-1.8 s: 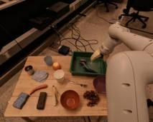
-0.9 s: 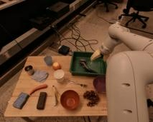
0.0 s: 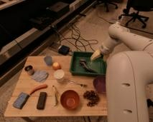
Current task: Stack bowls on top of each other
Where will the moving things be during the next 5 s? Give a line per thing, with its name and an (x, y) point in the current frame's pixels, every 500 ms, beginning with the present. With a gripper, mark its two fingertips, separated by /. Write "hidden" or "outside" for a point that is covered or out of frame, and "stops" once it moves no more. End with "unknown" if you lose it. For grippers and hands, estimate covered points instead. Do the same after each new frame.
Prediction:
robot's right gripper: (91, 60)/(102, 60) (92, 60)/(104, 60) (98, 63)/(109, 63) (101, 70)/(112, 71) (103, 72)/(115, 73) (105, 74)/(117, 75) (108, 75)/(121, 78) (109, 79)/(121, 82) (107, 80)/(118, 82) (108, 79)/(114, 80) (107, 78)/(108, 79)

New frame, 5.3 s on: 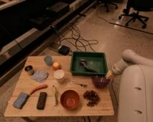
purple bowl: (101, 81) (97, 80) (95, 79) (87, 76) (82, 77) (77, 79) (77, 79) (75, 81) (72, 86) (71, 91) (70, 94)
robot's right gripper: (106, 78)/(107, 78) (104, 75)/(105, 75) (102, 72)/(103, 72) (94, 70)/(94, 69) (87, 71)/(87, 71) (83, 71)/(84, 71) (83, 71)/(83, 70) (80, 72)/(80, 72) (76, 77)/(77, 77) (74, 81)/(75, 81) (72, 86)/(74, 83)

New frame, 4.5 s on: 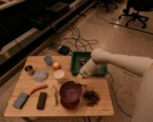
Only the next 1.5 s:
purple bowl: (71, 91) (70, 94) (70, 96) (69, 98)
robot's right gripper: (74, 81)/(75, 81) (72, 86)/(74, 83) (71, 90)/(75, 81) (71, 90)/(74, 81)

